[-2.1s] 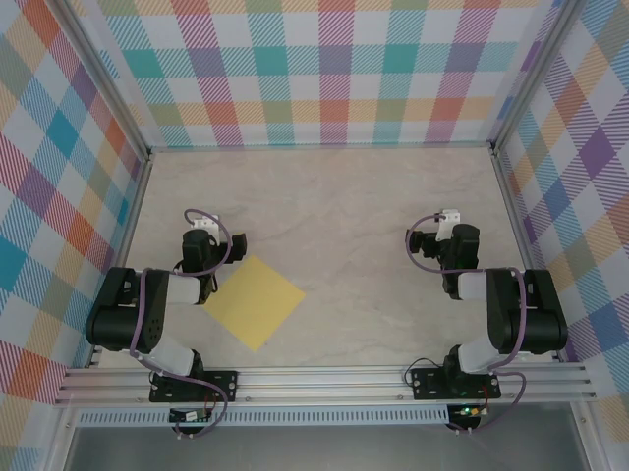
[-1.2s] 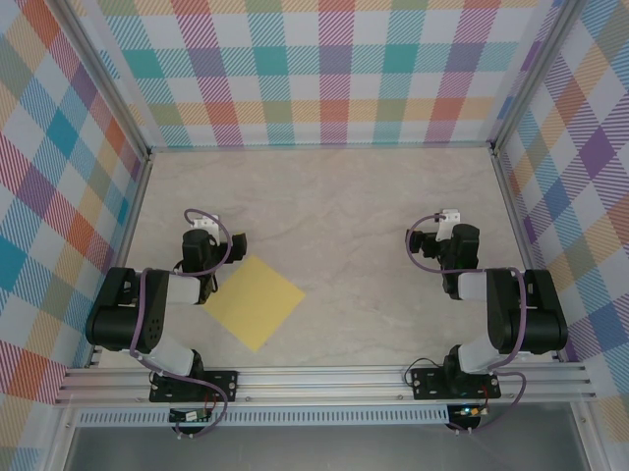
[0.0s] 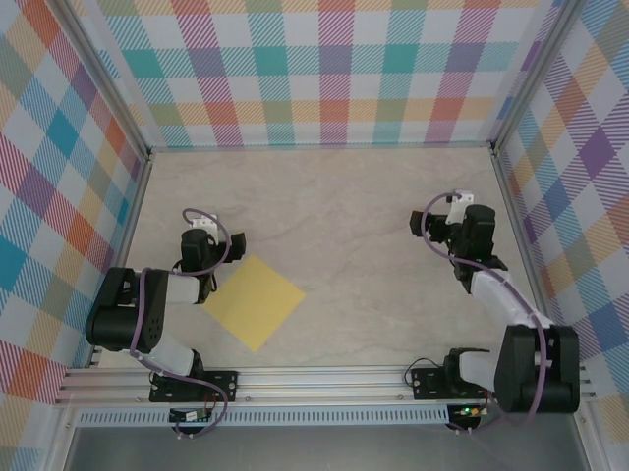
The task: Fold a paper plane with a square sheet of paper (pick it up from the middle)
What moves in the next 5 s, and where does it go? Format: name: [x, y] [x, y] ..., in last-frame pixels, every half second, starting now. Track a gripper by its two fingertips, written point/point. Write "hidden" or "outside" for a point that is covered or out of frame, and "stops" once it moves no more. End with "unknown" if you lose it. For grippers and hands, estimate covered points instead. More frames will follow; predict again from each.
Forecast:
yellow square paper sheet: [254, 302] [254, 302] [254, 302] [257, 299] [261, 295] [265, 290] [301, 280] [314, 279] [316, 280] [319, 281] [336, 285]
robot's left gripper: [205, 234]/[237, 234] [183, 212]/[216, 202] [207, 264]/[231, 242] [233, 288]/[258, 266] [241, 286]/[266, 266] [254, 278]/[279, 259] [294, 263]/[322, 250] [301, 254]/[331, 244] [229, 278]/[258, 262] [226, 285]/[255, 268] [233, 284]/[261, 268]
robot's right gripper: [416, 212]/[449, 213] [401, 222]/[424, 235] [385, 243]/[406, 257] [372, 263]/[393, 278] [366, 275]/[389, 289] [364, 278]/[388, 292] [367, 282]/[393, 296] [364, 276]/[388, 288] [320, 268]/[345, 274] [313, 271]/[338, 276] [341, 280]/[365, 289]

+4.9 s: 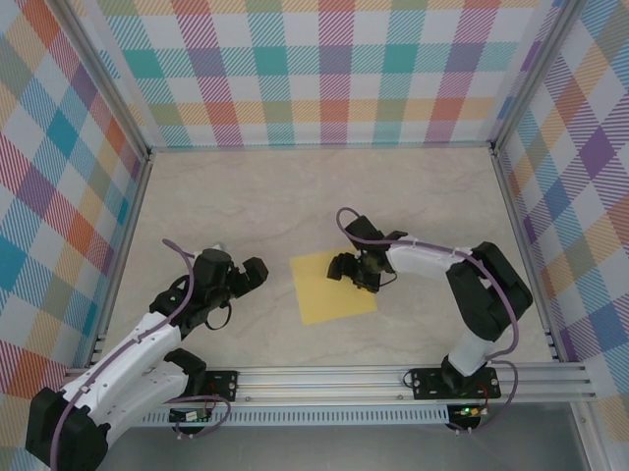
yellow square paper sheet: [333, 285] [345, 288] [345, 288] [345, 288] [345, 288] [344, 288] [343, 289] [330, 273] [330, 271] [333, 277] [338, 281]
robot's left gripper: [232, 284]/[260, 268] [237, 283]/[265, 268] [242, 285]/[271, 271] [242, 285]/[271, 272] [243, 287]/[272, 274] [243, 287]/[272, 273] [243, 287]/[272, 273] [242, 287]/[272, 273] [263, 280]/[289, 265] [291, 273]/[313, 259] [306, 278]/[328, 267]
robot's right gripper: [334, 277]/[358, 286] [343, 270]/[372, 276] [332, 285]/[366, 282] [327, 287]/[361, 283] [328, 288]/[361, 284] [330, 287]/[359, 284] [338, 287]/[350, 286] [326, 268]/[334, 269] [330, 260]/[336, 265] [337, 271]/[349, 278] [350, 275]/[365, 284]

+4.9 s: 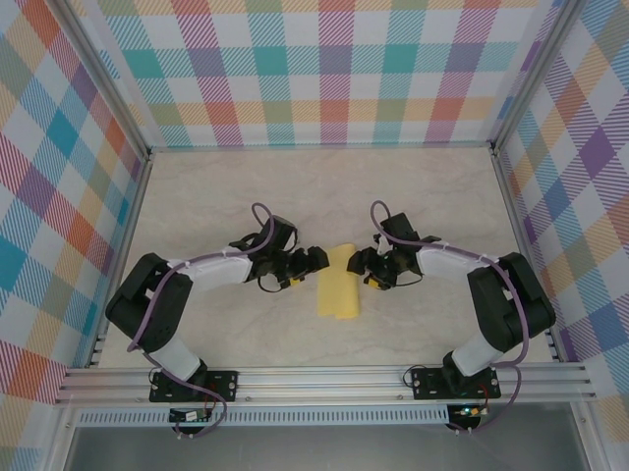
yellow square paper sheet: [338, 281] [338, 281] [338, 281] [339, 281] [339, 281] [341, 282] [344, 282] [347, 282] stops
robot's right gripper: [348, 272]/[364, 281] [346, 273]/[366, 285] [341, 280]/[361, 286] [355, 283]/[369, 288] [344, 274]/[365, 281] [345, 282]/[360, 285] [358, 281]/[370, 285] stops

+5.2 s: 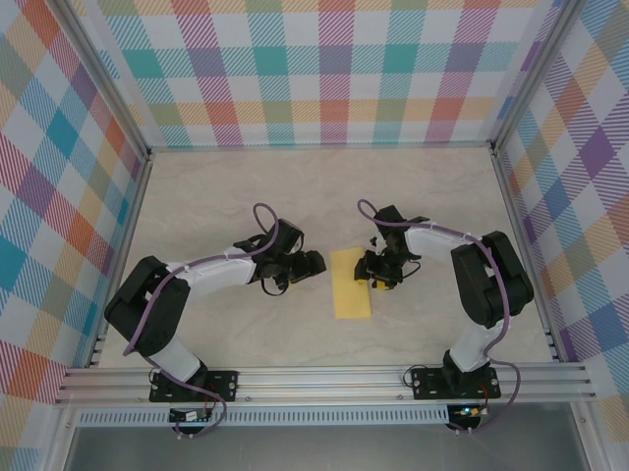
robot's left gripper: [299, 279]/[321, 270] [334, 274]/[334, 274] [342, 278]/[342, 278] stops
robot's right gripper: [358, 282]/[373, 287] [358, 283]/[373, 287] [358, 283]/[373, 287] [358, 278]/[374, 283] [355, 271]/[356, 272] [359, 278]/[359, 278] [364, 285]/[365, 286] [364, 284]/[364, 285] [364, 294]/[365, 295] [364, 302]/[366, 303] [363, 303]/[365, 305]

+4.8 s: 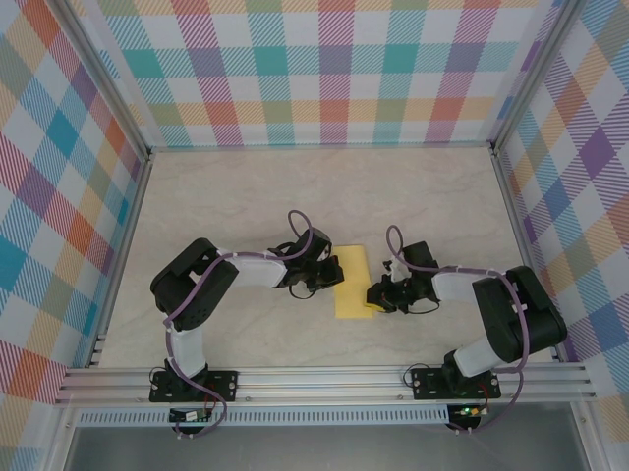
robot's right gripper: [363, 303]/[365, 304] [365, 311]/[366, 311] [359, 312]/[360, 312] [359, 279]/[361, 280] [360, 271]/[361, 271] [362, 274]/[363, 274] [360, 264]/[361, 265] [360, 260]/[361, 260] [360, 257]/[361, 257] [361, 245]/[362, 246] [362, 252]/[363, 253]

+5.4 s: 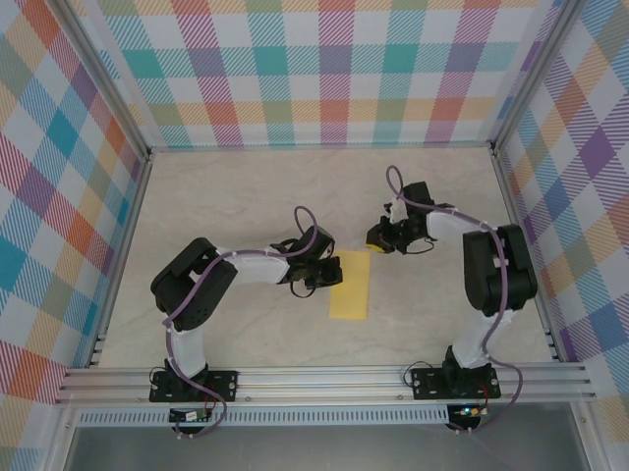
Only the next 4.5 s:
robot's left gripper: [339, 280]/[339, 280] [339, 280]/[339, 280] [339, 280]/[339, 280] [339, 280]/[339, 280] [339, 280]/[339, 280] [339, 280]/[339, 280] [332, 282]/[333, 282] [310, 280]/[322, 276] [315, 283]/[327, 278] [320, 284]/[331, 279]
robot's right gripper: [365, 244]/[366, 246] [361, 293]/[362, 294] [356, 306]/[357, 306] [358, 311]/[359, 311] [362, 317]/[363, 318] [358, 317]/[359, 318] [362, 308]/[367, 309] [353, 293]/[361, 296] stops

